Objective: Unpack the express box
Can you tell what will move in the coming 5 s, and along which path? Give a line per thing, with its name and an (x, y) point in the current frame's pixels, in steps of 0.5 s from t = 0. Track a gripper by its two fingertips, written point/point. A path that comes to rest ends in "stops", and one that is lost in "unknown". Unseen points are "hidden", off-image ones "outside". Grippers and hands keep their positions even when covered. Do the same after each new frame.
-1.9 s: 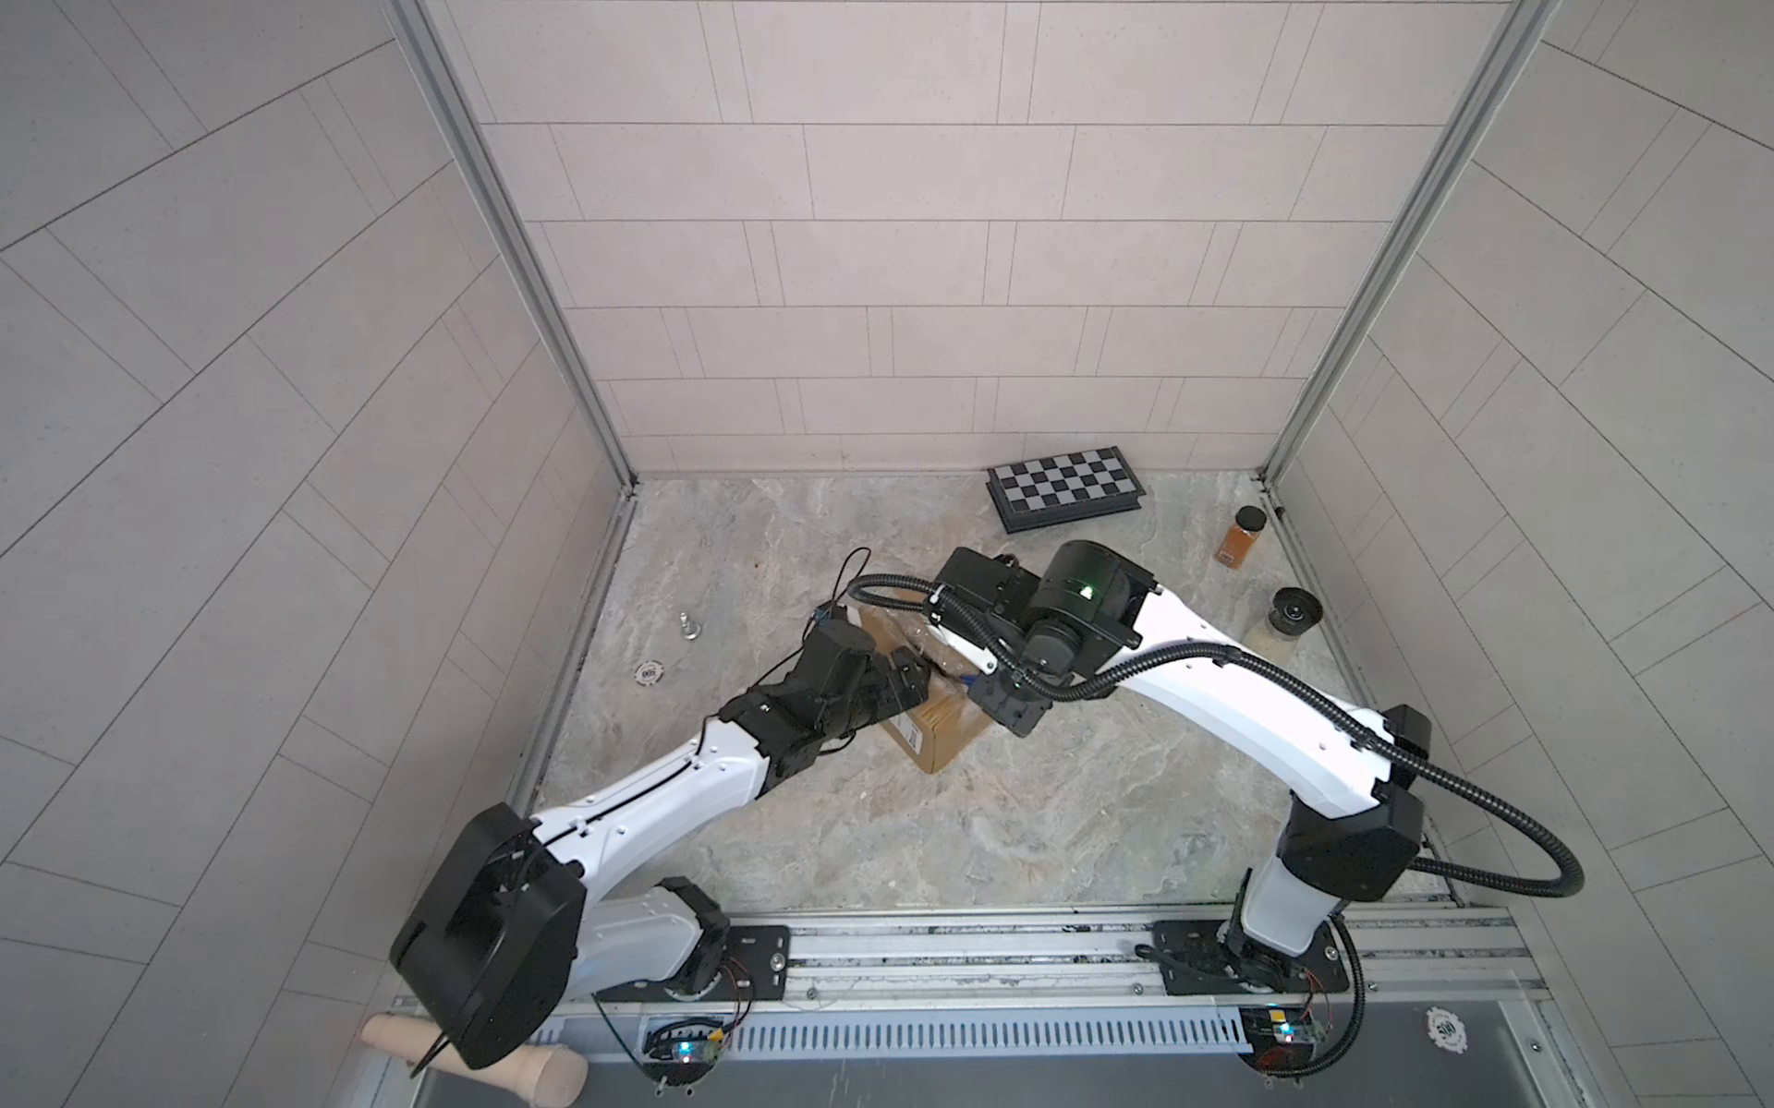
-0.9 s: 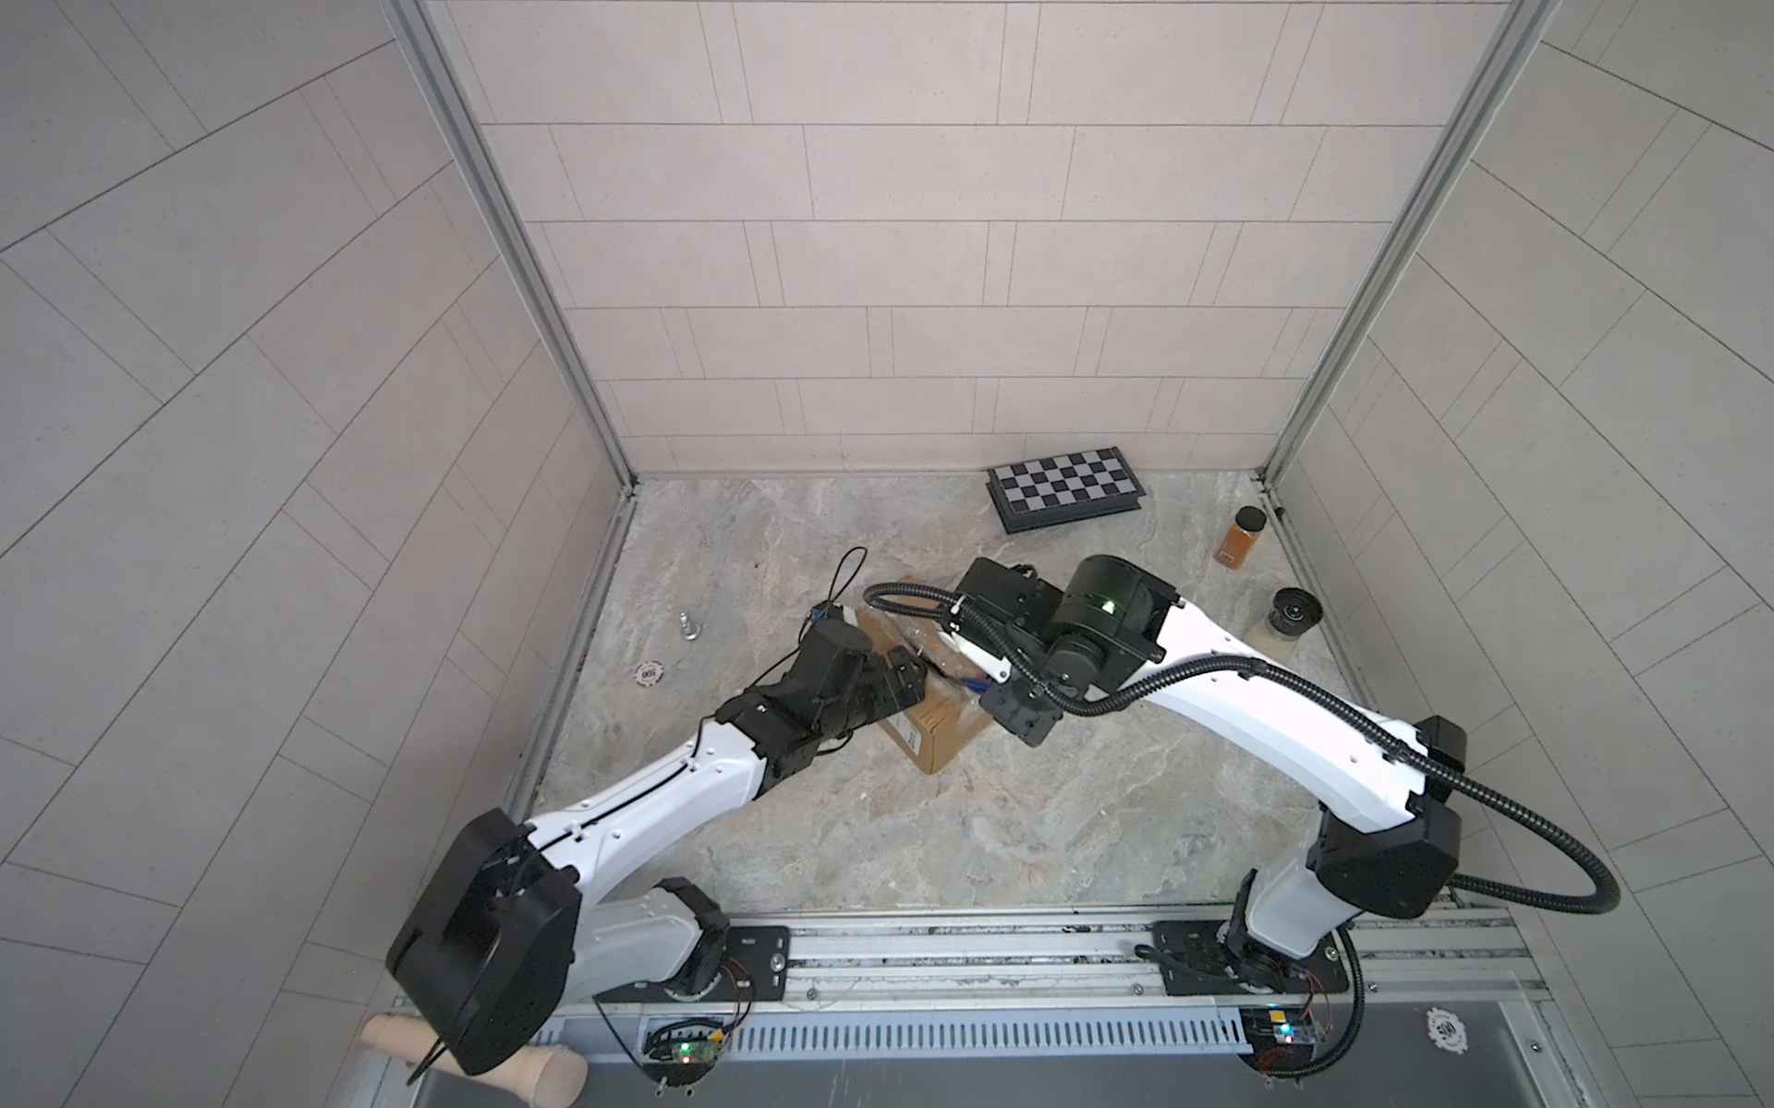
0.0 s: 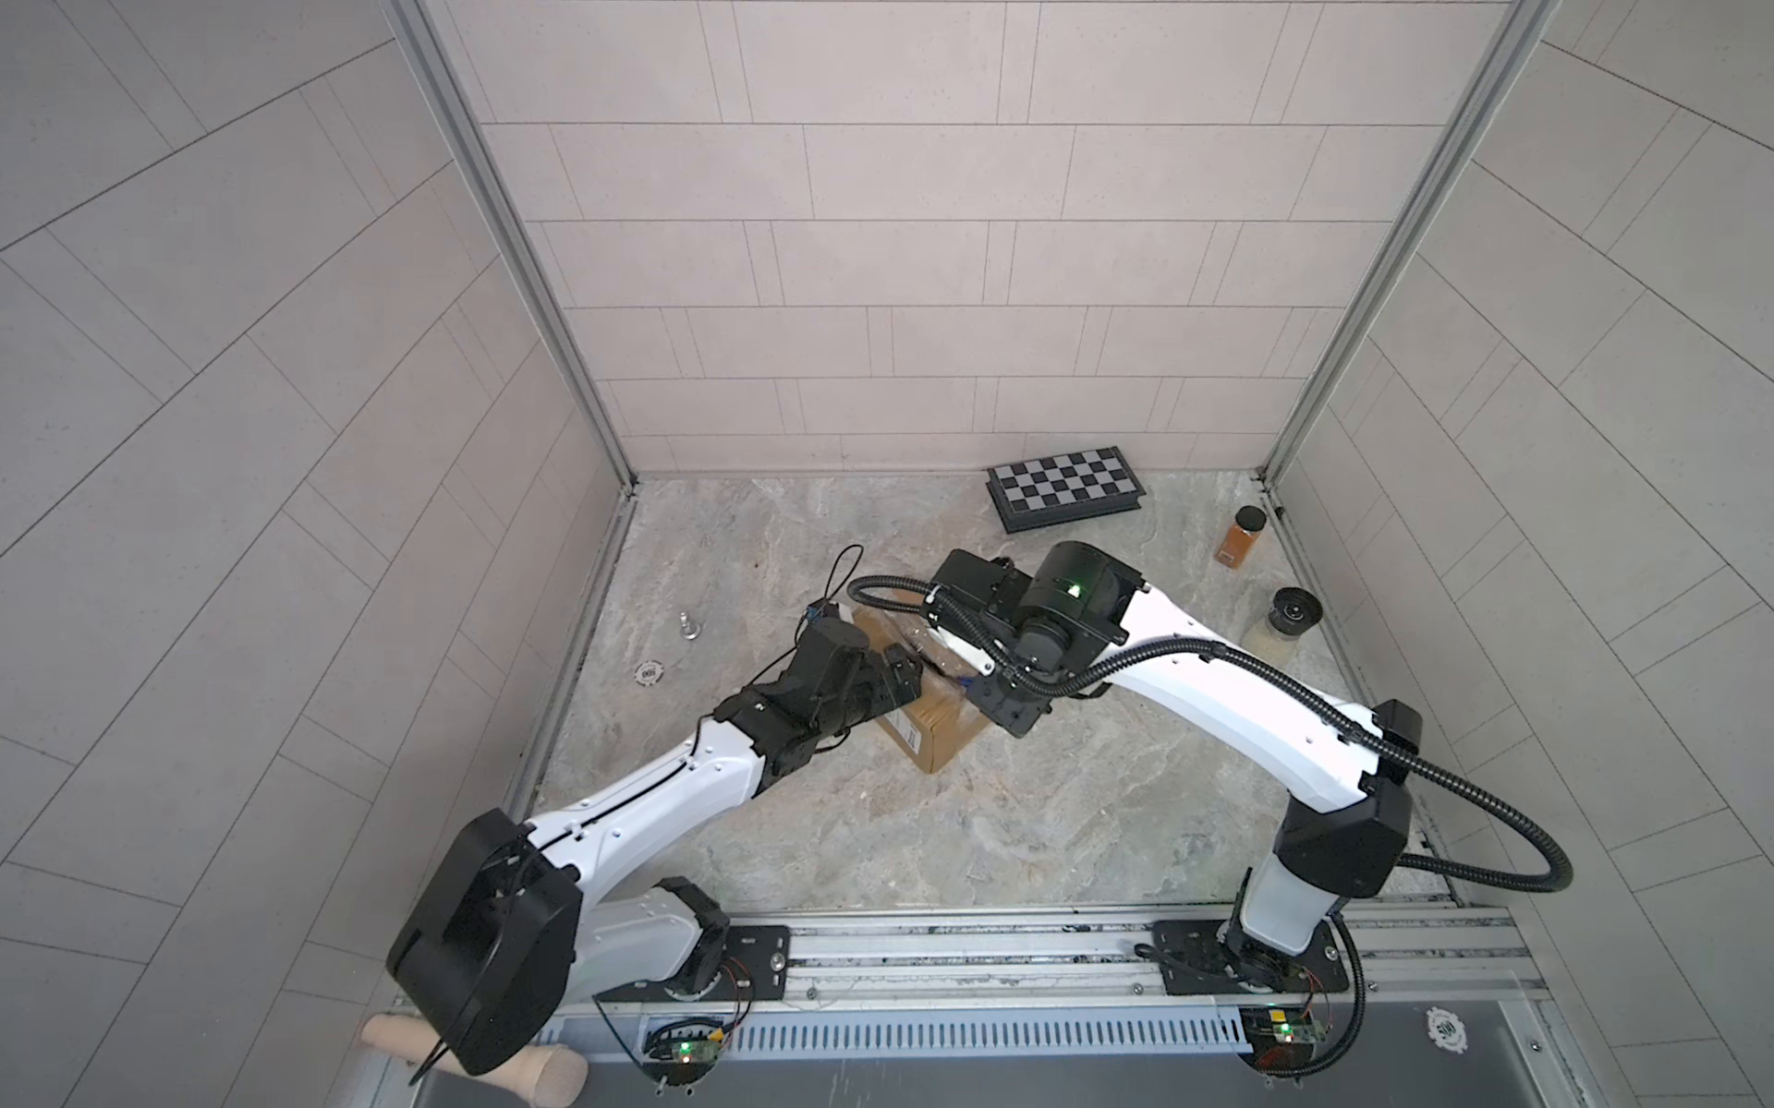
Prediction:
taped cardboard box: (929, 673) (929, 673) (929, 673) (929, 673) (927, 675) (926, 676) (926, 674) (921, 660) (904, 640) stops
blue utility knife: (965, 676) (984, 684) (989, 687) (983, 687) (985, 689) (996, 692) (993, 695) (1024, 648) (1056, 612) (1012, 637) (1000, 605)
left gripper: (906, 648)/(920, 668) (904, 646)/(918, 666) (904, 645)/(918, 665) (904, 645)/(918, 665) (899, 641)/(913, 659) (898, 638)/(912, 654) (898, 635)/(912, 652) (893, 615)/(907, 634) (879, 587)/(890, 607) (870, 596)/(882, 607) (889, 602)/(900, 611)
right gripper: (973, 690)/(984, 679) (997, 700)/(1008, 687) (1003, 702)/(1014, 688) (996, 701)/(1007, 687) (996, 705)/(1007, 691) (1009, 706)/(1020, 692) (1005, 709)/(1016, 695) (1041, 670)/(1053, 656) (1075, 643)/(1087, 629) (1028, 662)/(1039, 648) (1014, 632)/(1026, 620)

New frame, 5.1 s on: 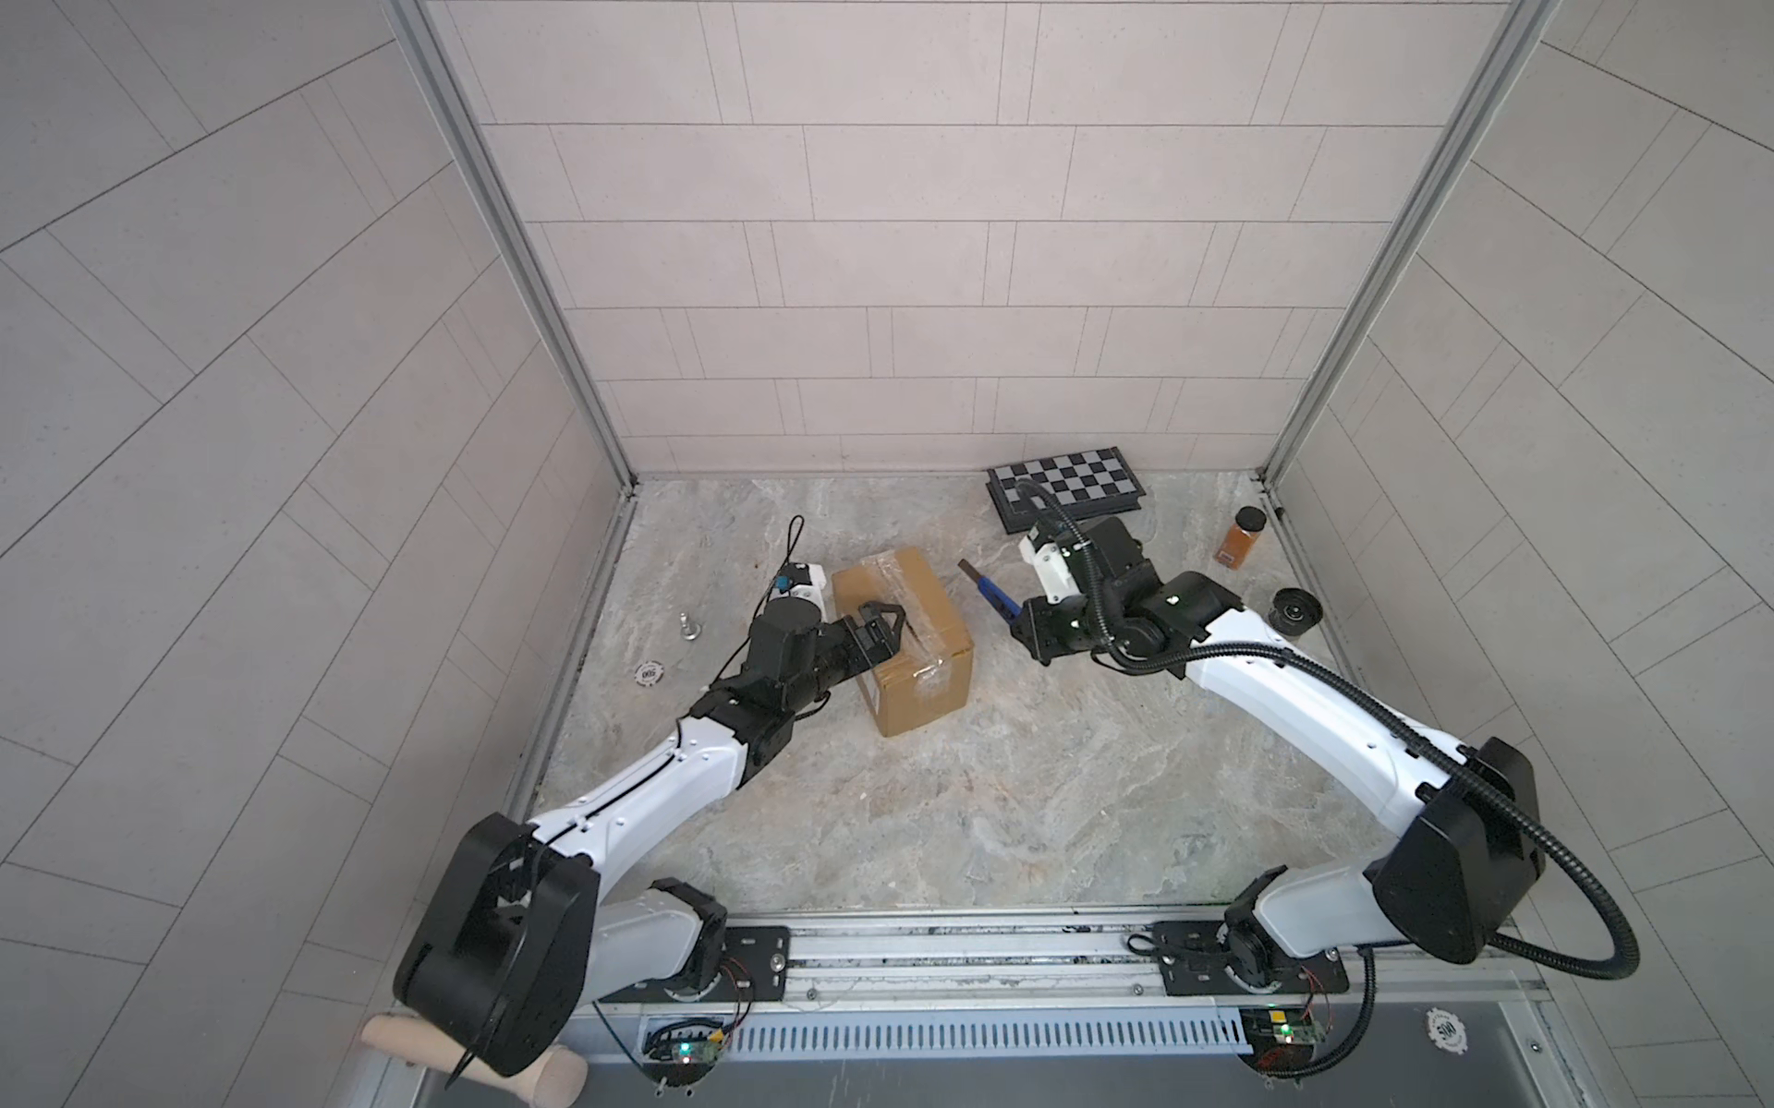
blue utility knife: (998, 598) (1021, 577) (976, 573) (951, 579) (939, 569) (934, 561) (931, 556) (935, 558) (967, 578) (1000, 599) (1031, 634)
left gripper: (892, 604)/(904, 612) (872, 562)/(880, 570) (916, 545)/(925, 554) (930, 530)/(944, 541) (925, 522)/(938, 531) (919, 517)/(930, 525) (914, 512)/(925, 520) (910, 514)/(920, 522) (898, 536)/(907, 545) (886, 558)/(895, 567) (870, 593)/(879, 602)
right gripper: (1012, 626)/(1023, 615) (1029, 610)/(1047, 594) (984, 602)/(1003, 591) (961, 606)/(980, 595) (956, 605)/(976, 593) (959, 605)/(978, 591) (967, 587)/(984, 574) (962, 591)/(979, 580) (991, 609)/(1007, 599) (1019, 628)/(1036, 619) (1052, 663)/(1067, 654)

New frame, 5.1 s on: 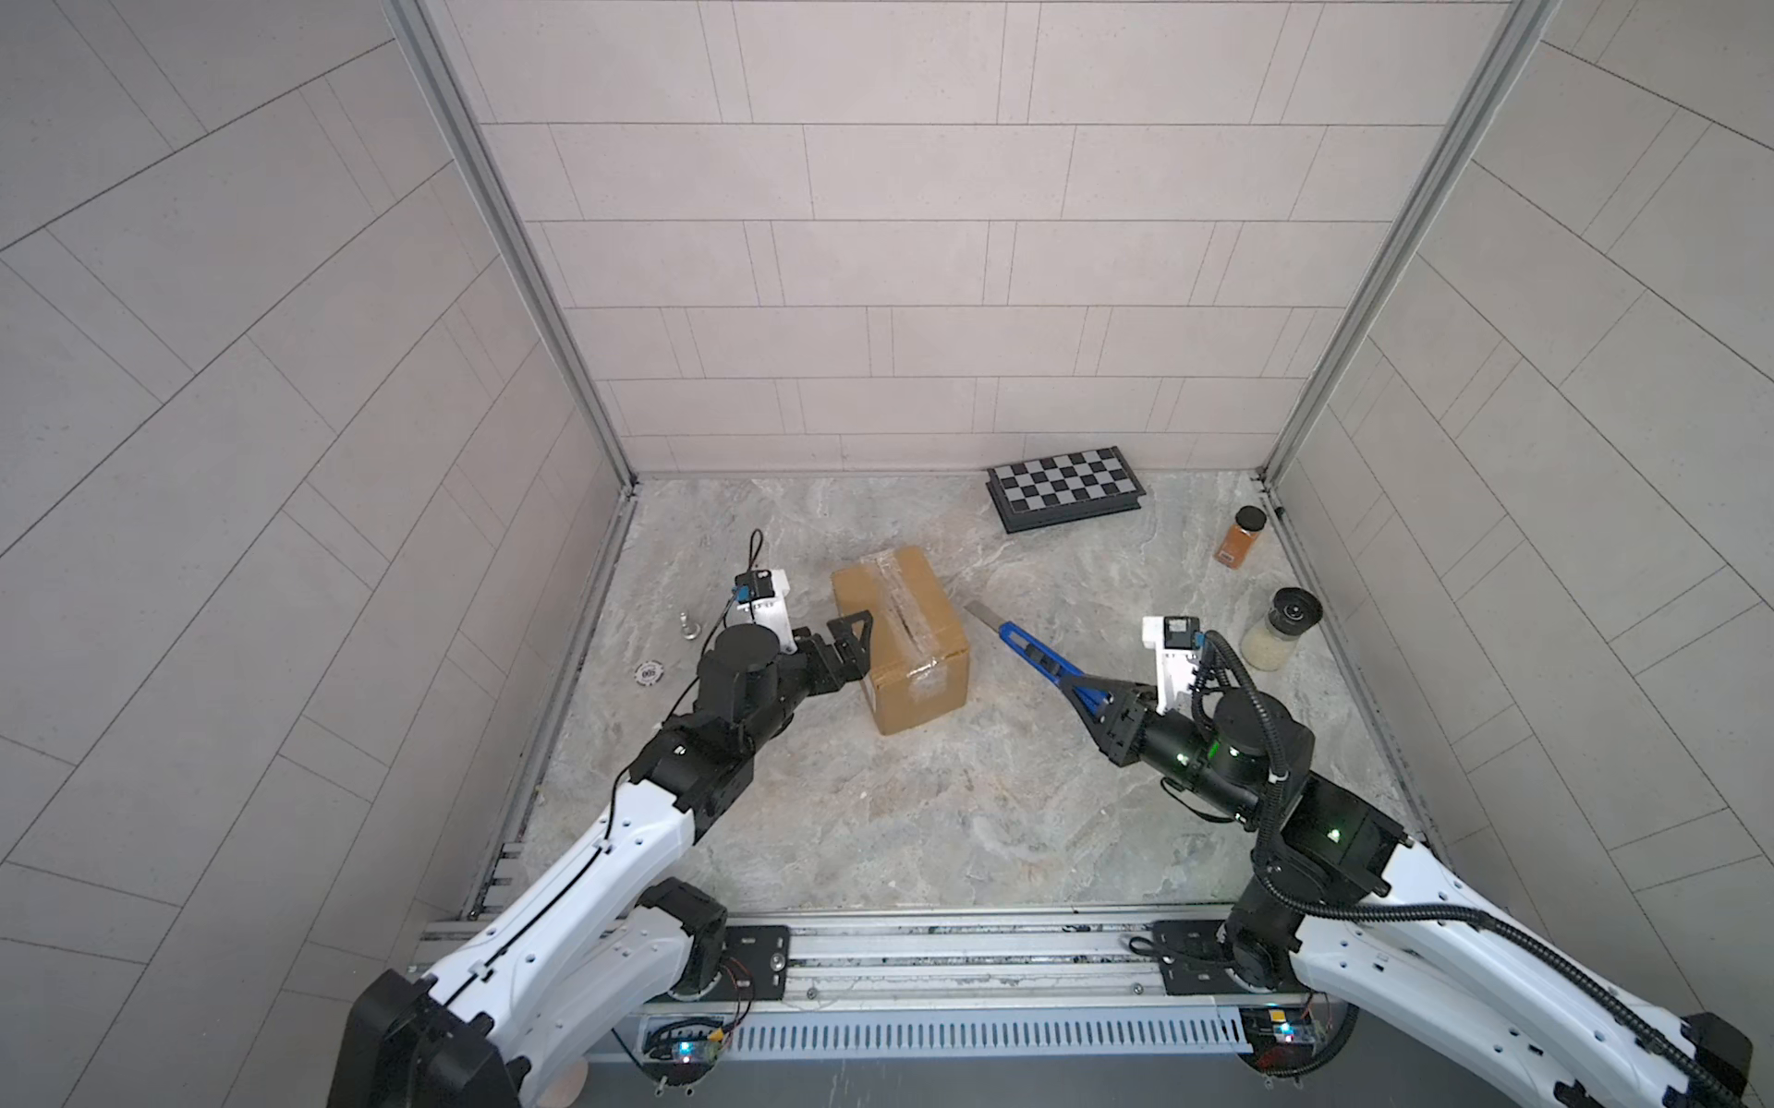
blue utility knife: (1037, 654) (1038, 699) (1030, 703) (1024, 701) (1023, 701) (1025, 703) (1028, 701) (1026, 698) (1023, 692) (1027, 695) (1037, 676)
left gripper: (865, 609)/(873, 620) (871, 626)/(877, 637) (889, 624)/(894, 635) stops
right gripper: (1062, 684)/(1075, 673) (1063, 726)/(1077, 713) (1055, 728)/(1069, 717) (1049, 726)/(1063, 713) (1048, 726)/(1062, 712) (1050, 728)/(1063, 714) (1053, 726)/(1067, 712) (1051, 723)/(1064, 709) (1045, 717)/(1059, 704) (1051, 720)/(1064, 706) (1056, 700)/(1070, 687)

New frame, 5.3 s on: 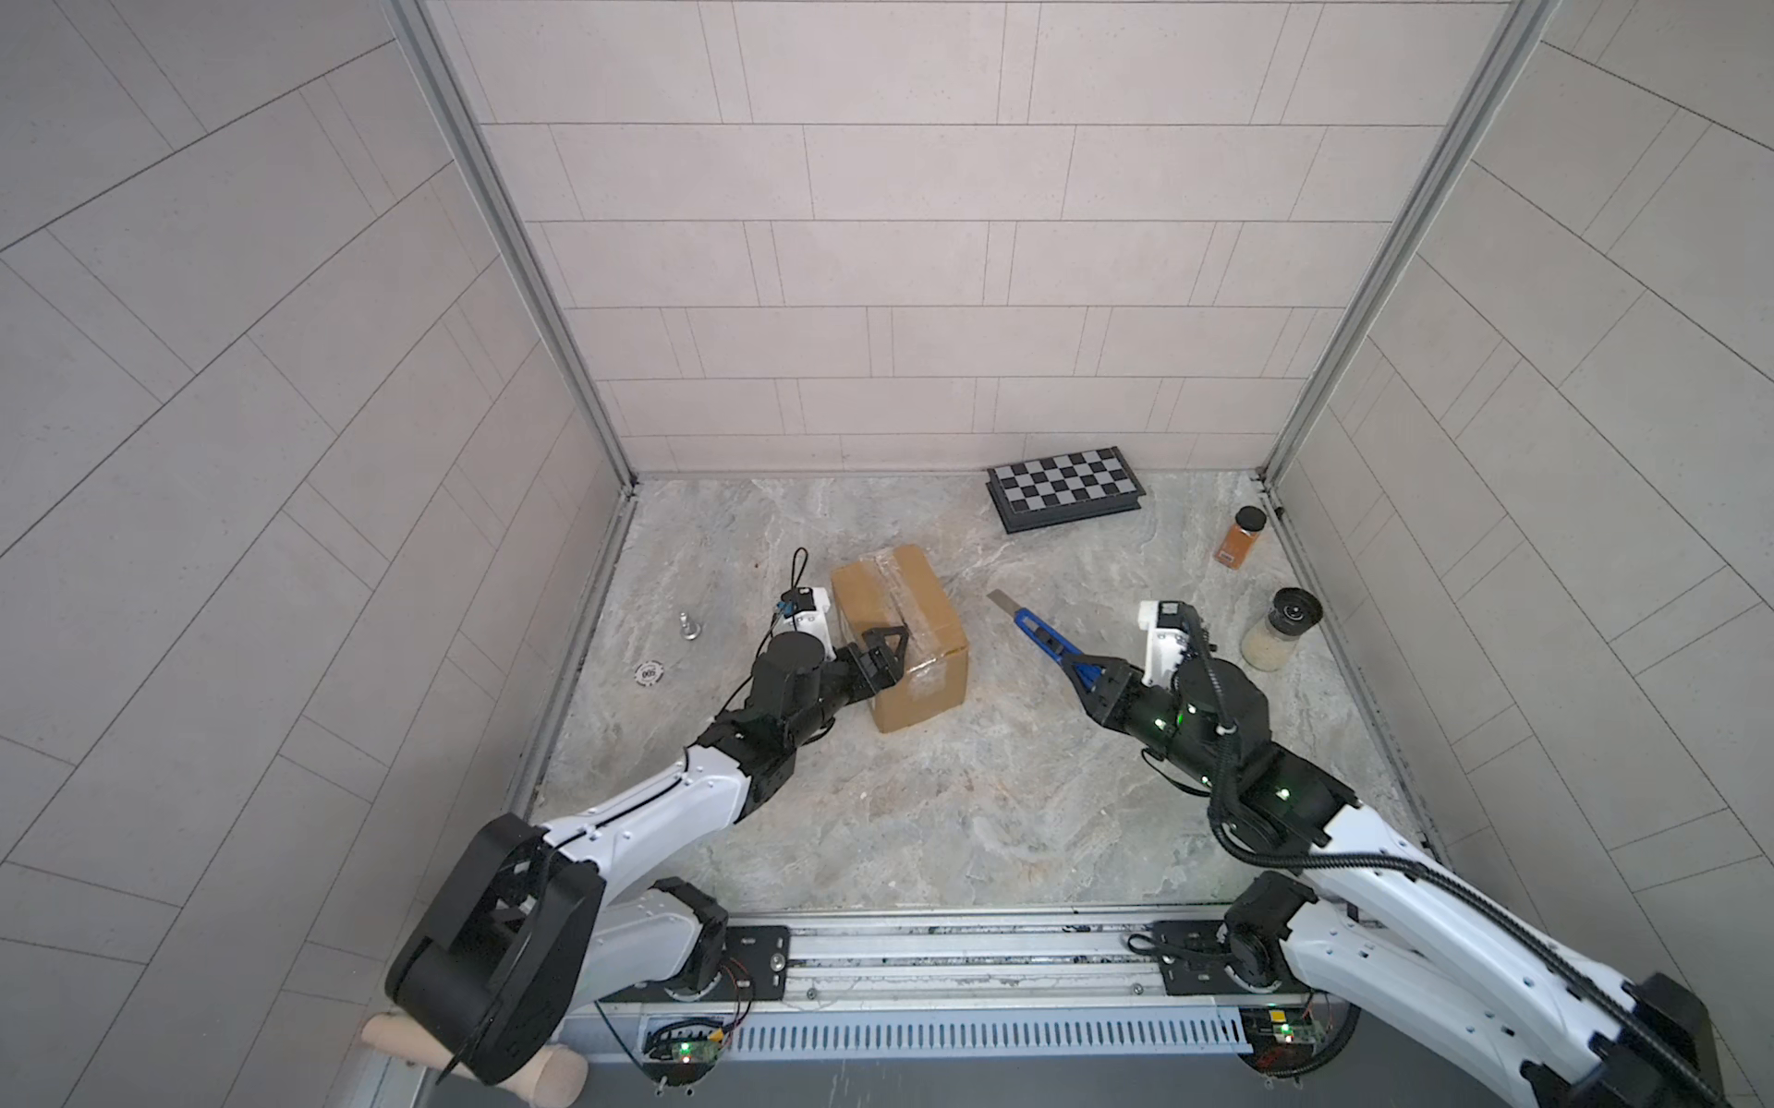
taped cardboard box: (901, 637) (905, 652) (908, 669) (904, 684) (904, 684) (904, 684) (904, 684) (906, 680) (908, 672) (910, 663) (912, 656)
blue utility knife: (1051, 643) (1032, 663) (1019, 685) (1030, 715) (1053, 733) (1051, 760) (1048, 761) (1046, 755) (1042, 746) (1037, 736) (1034, 729)
left gripper: (904, 623)/(909, 634) (910, 652)/(917, 664) (912, 678)/(920, 689) (901, 685)/(906, 696) (887, 674)/(893, 686) (888, 666)/(893, 677) (894, 663)/(900, 674) (897, 660)/(903, 671) (905, 661)/(911, 672) (913, 663)/(919, 674) (920, 665)/(926, 676)
right gripper: (1064, 665)/(1078, 654) (1051, 686)/(1064, 675) (1041, 710)/(1055, 699) (1051, 738)/(1064, 727) (1078, 759)/(1092, 746) (1079, 786)/(1093, 770) (1071, 783)/(1085, 769) (1068, 777)/(1082, 763) (1064, 769)/(1078, 756) (1060, 760)/(1073, 748) (1056, 753)/(1070, 742)

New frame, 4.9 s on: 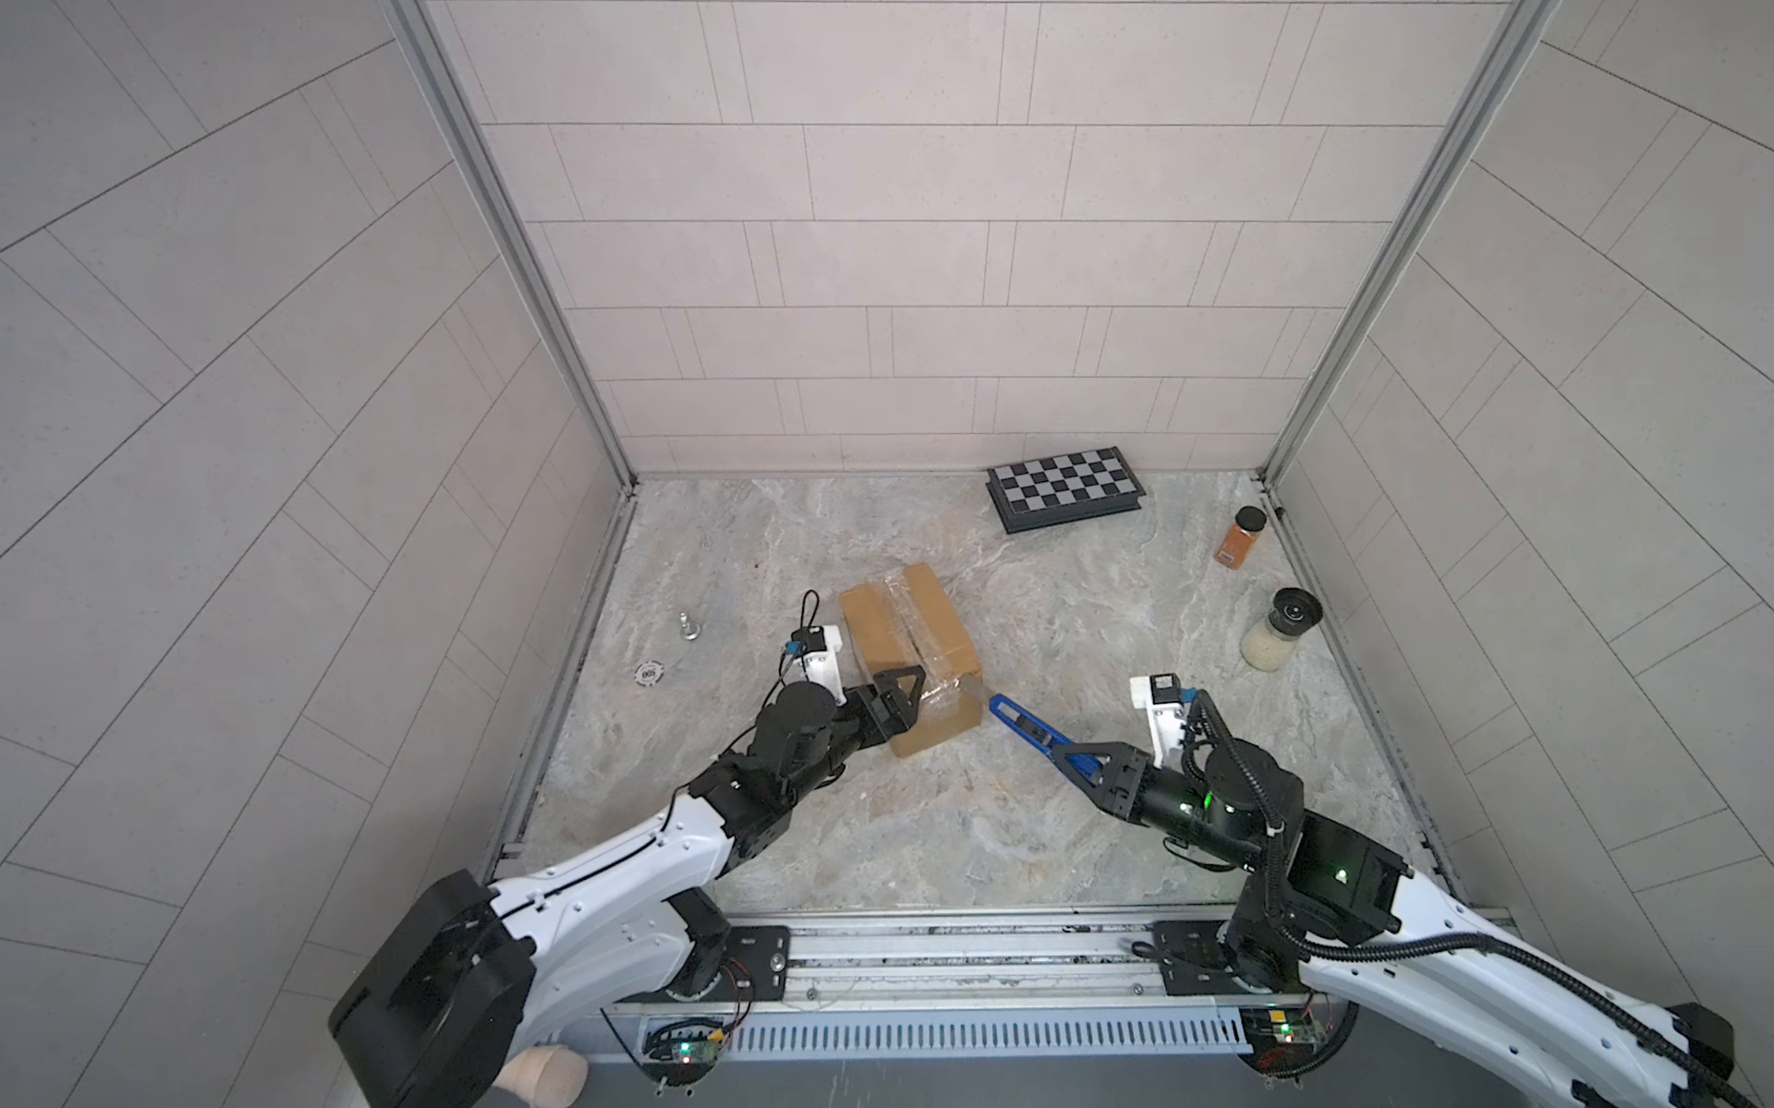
blue utility knife: (1034, 729) (1030, 726) (1025, 723) (1017, 720) (1004, 716) (1005, 709) (998, 697) (997, 683) (1003, 672) stops
left gripper: (920, 665)/(926, 676) (922, 665)/(927, 676) (923, 665)/(929, 676) (924, 664)/(929, 675) (928, 660)/(933, 671) (935, 660)/(940, 671) (937, 647)/(943, 658) (945, 641)/(951, 652) stops
right gripper: (1056, 753)/(1070, 742) (1052, 751)/(1066, 739) (1047, 748)/(1061, 734) (1038, 744)/(1052, 731) (1023, 738)/(1037, 727) (1025, 731)/(1038, 717) (1021, 717)/(1033, 702) (1020, 702)/(1031, 686) (1024, 692)/(1036, 675) stops

